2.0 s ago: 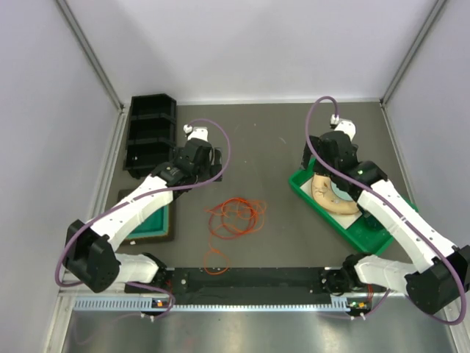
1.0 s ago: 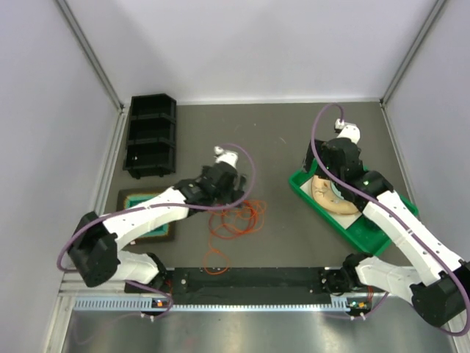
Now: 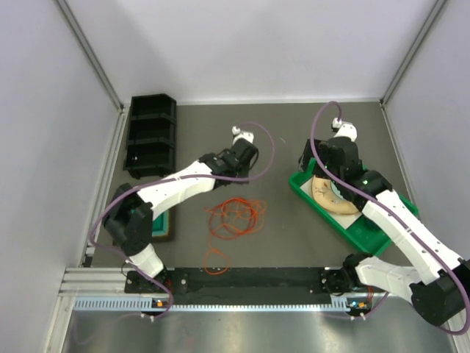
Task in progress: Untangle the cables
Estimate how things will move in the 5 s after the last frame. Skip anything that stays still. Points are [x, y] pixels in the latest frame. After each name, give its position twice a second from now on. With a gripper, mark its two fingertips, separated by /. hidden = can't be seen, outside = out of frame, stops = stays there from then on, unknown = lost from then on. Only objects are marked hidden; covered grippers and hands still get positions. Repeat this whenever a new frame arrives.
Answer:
orange cable: [233, 227] [233, 227] [236, 209] [239, 191] [247, 167] [252, 157] [248, 156] [232, 134] [233, 151] [239, 161] [241, 163]
red coiled cable: [233, 218] [233, 218] [231, 212] [229, 207] [228, 203] stops
thin black cable: [234, 219] [234, 219] [233, 214] [232, 208] [232, 204] stops
robot's left gripper: [241, 176]/[241, 176] [231, 183]/[249, 187] [239, 205]/[239, 205] [249, 140]/[249, 140] [239, 81]/[239, 81] [242, 85]/[242, 85] [236, 84]/[236, 84] [194, 79]/[194, 79] [212, 108]/[212, 108] [221, 142]/[240, 143] [229, 153]/[250, 162]
robot's right gripper: [301, 160]/[328, 164] [302, 159]/[329, 164] [301, 159]/[328, 164] [302, 158]/[329, 163] [281, 174]/[305, 176] [252, 186]/[273, 182] [253, 160]/[253, 160] [261, 101]/[261, 101] [252, 124]/[253, 124] [262, 146]/[278, 150] [281, 160]/[299, 165]

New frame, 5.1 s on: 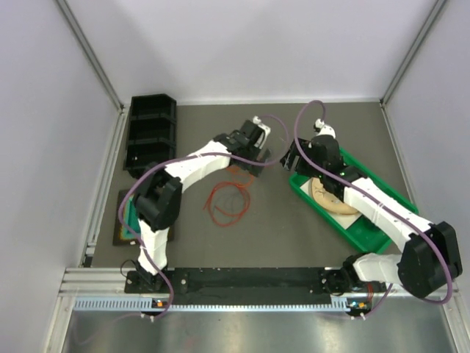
orange cable: [241, 163] [241, 163] [238, 160] [233, 155] [204, 78] [174, 69] [170, 77] [157, 89] [150, 94] [144, 100] [150, 102]
robot's left gripper: [235, 160]/[256, 171] [233, 159]/[252, 171] [231, 161]/[245, 166] [237, 158]/[237, 158] [203, 81]/[203, 81] [169, 64]/[169, 64] [165, 72]/[165, 72] [159, 81]/[159, 81] [156, 78]/[156, 78] [148, 99]/[148, 99] [156, 101]/[156, 101]
robot's right gripper: [282, 160]/[301, 165] [284, 161]/[303, 166] [284, 162]/[303, 167] [285, 163]/[303, 168] [287, 163]/[306, 167] [288, 164]/[306, 168] [283, 168]/[302, 172] [280, 173]/[298, 177] [278, 172]/[296, 176] stops

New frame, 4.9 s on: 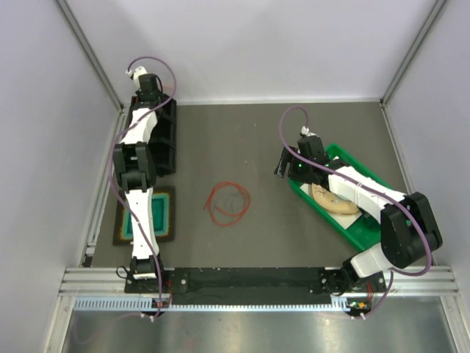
robot's left gripper: [157, 100]/[157, 100] [155, 106]/[159, 104] [148, 97]/[160, 90] [156, 94]/[174, 90] [176, 106]/[192, 106] [162, 107]/[175, 102] [163, 103]/[173, 98] [163, 104]/[172, 101] [167, 102]/[168, 102] [166, 102]/[168, 102] [160, 105]/[164, 103]

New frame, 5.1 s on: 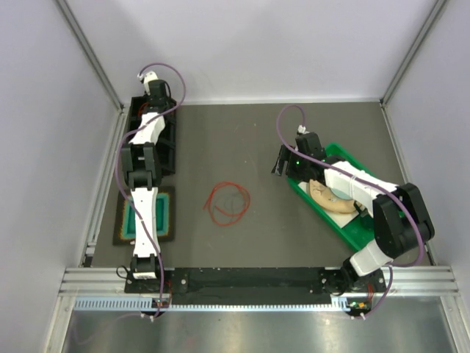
robot's left gripper: [159, 105]/[164, 103] [164, 103]/[164, 103] [162, 104]/[162, 104] [152, 104]/[152, 104] [153, 95]/[160, 91] [183, 104]/[193, 105] [181, 111]/[191, 113] [181, 110]/[190, 112] [181, 113]/[188, 113] [181, 112]/[181, 112] [178, 104]/[178, 104]

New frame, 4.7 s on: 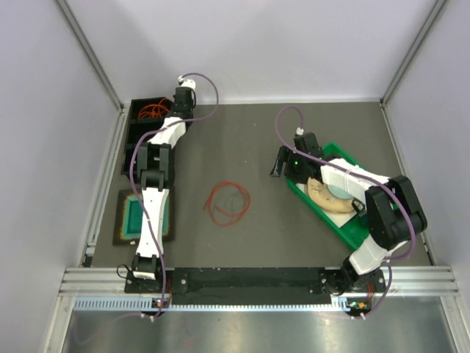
robot's left gripper: [181, 111]/[181, 111] [177, 100]/[177, 100] [171, 107]/[178, 108] [162, 108]/[169, 107] [162, 109]/[169, 107] [160, 107]/[168, 105] [161, 109]/[169, 106] [162, 110]/[169, 108] [163, 111]/[163, 111] [146, 101]/[146, 101] [140, 102]/[140, 102]
robot's right gripper: [271, 175]/[287, 180] [270, 174]/[288, 179] [270, 164]/[289, 169] stops

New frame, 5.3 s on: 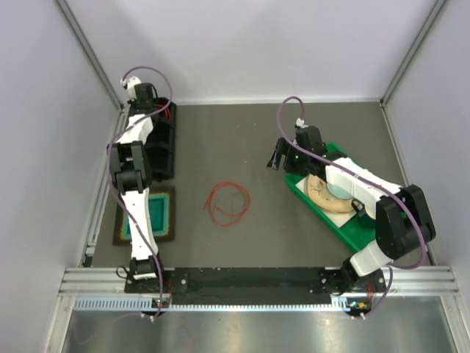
red coiled cable: [228, 203] [228, 203] [228, 203] [228, 203] [228, 203] [228, 203] [227, 201] [230, 197] [231, 196] stops
robot's left gripper: [143, 111]/[143, 111] [142, 113]/[148, 109] [132, 99]/[149, 89] [166, 115]/[187, 110] [199, 179]/[221, 178] [203, 196]/[221, 195] [208, 198]/[209, 198] [210, 193]/[210, 193] [211, 167]/[214, 167] [207, 188]/[219, 188] [213, 186]/[218, 186]
robot's right gripper: [268, 166]/[286, 171] [268, 167]/[286, 171] [266, 168]/[284, 172] [271, 163]/[290, 168] [277, 165]/[296, 169] [273, 168]/[293, 172] [275, 172]/[295, 175] stops

